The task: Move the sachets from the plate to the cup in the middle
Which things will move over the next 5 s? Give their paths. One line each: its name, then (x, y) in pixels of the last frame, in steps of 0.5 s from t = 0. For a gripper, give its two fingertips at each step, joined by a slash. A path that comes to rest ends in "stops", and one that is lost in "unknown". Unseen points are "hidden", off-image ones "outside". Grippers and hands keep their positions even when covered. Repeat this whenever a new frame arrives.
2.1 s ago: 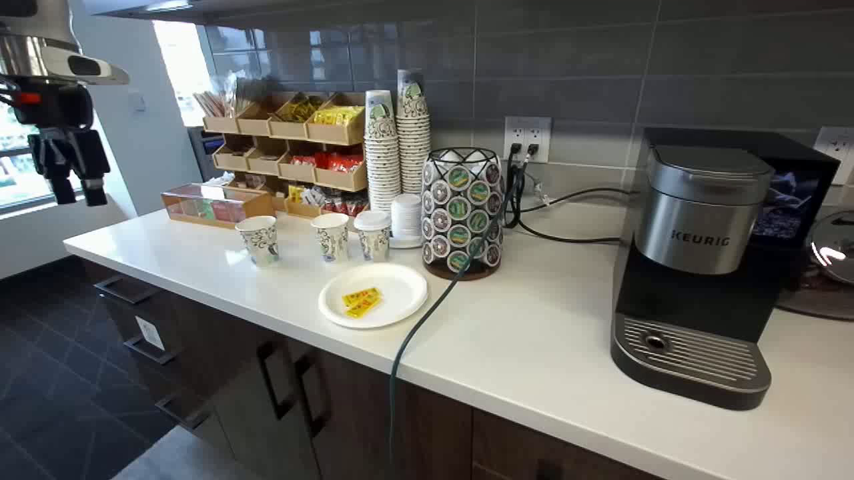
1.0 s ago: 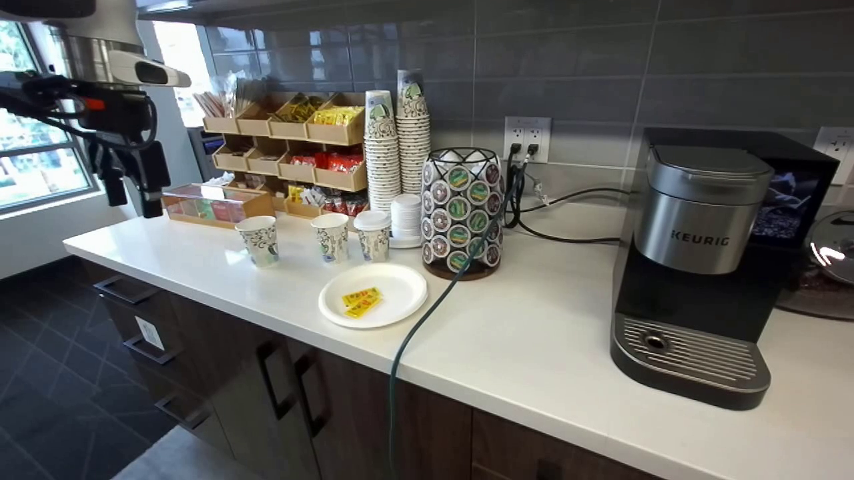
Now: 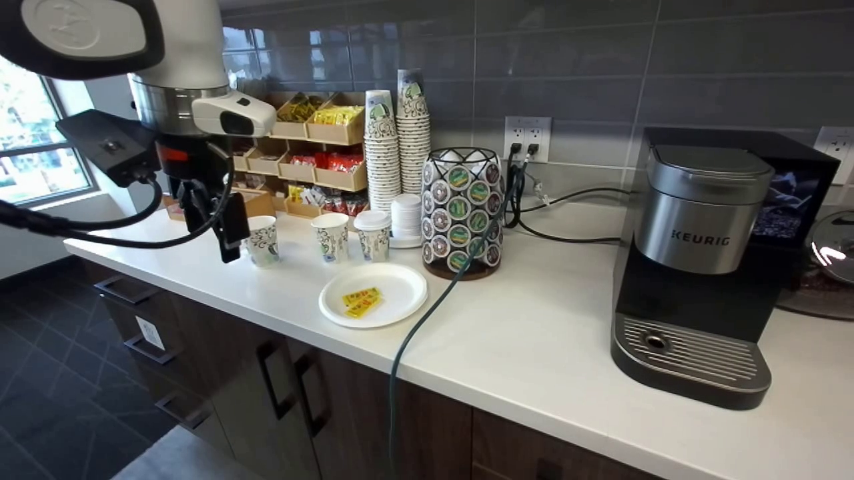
gripper: (232, 260)/(199, 234) (232, 260)/(199, 234) (244, 246)/(210, 223) (279, 250)/(253, 227) (311, 284)/(292, 260) (341, 294)/(324, 271) (361, 296)/(343, 274) (367, 303)/(350, 282) (371, 310)/(356, 290) (372, 307)/(361, 292) (372, 299)/(366, 291)

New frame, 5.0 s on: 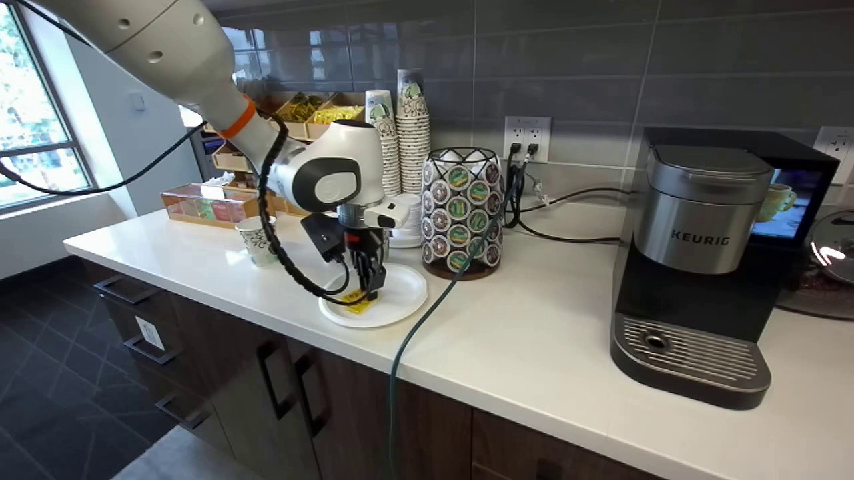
yellow sachet: (360, 297) (360, 297) (360, 297) (359, 295) (357, 290) (356, 284) (348, 259) (325, 213) (312, 189) (318, 192) (324, 195)
yellow sachet: (363, 304) (363, 303) (363, 303) (362, 300) (358, 294) (358, 288) (349, 263) (326, 217) (314, 193) (320, 196) (325, 199)
gripper: (372, 299)/(366, 291) (378, 294)/(363, 278) (380, 296)/(360, 279) (378, 302)/(362, 288) (376, 295)/(371, 290) (375, 291)/(375, 291) (371, 267)/(370, 266) (345, 202)/(345, 202) (330, 188)/(330, 188) (336, 189)/(335, 189) (344, 188)/(343, 188)

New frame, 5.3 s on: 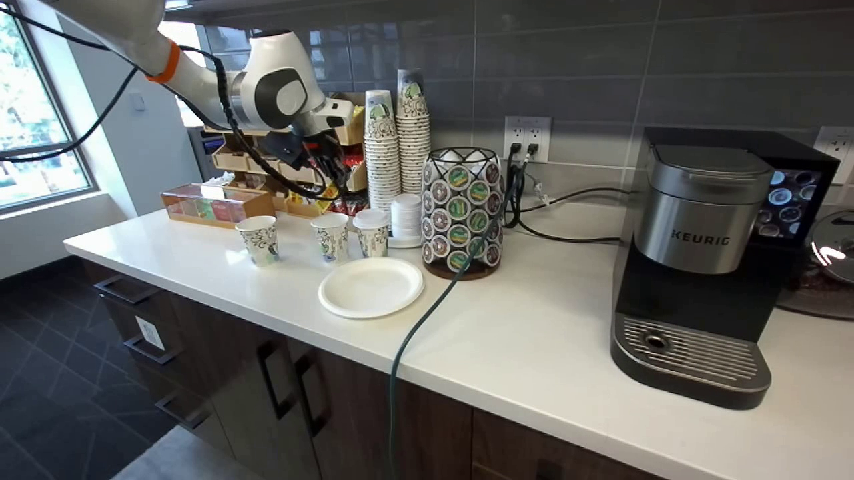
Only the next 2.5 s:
yellow sachet: (327, 196) (331, 210) (332, 217) hidden hidden hidden
yellow sachet: (328, 200) (332, 213) (334, 219) hidden hidden hidden
gripper: (344, 193)/(344, 193) (352, 204)/(352, 204) (349, 208)/(349, 208) (353, 211)/(343, 205) (346, 202)/(320, 194) (320, 191)/(289, 184)

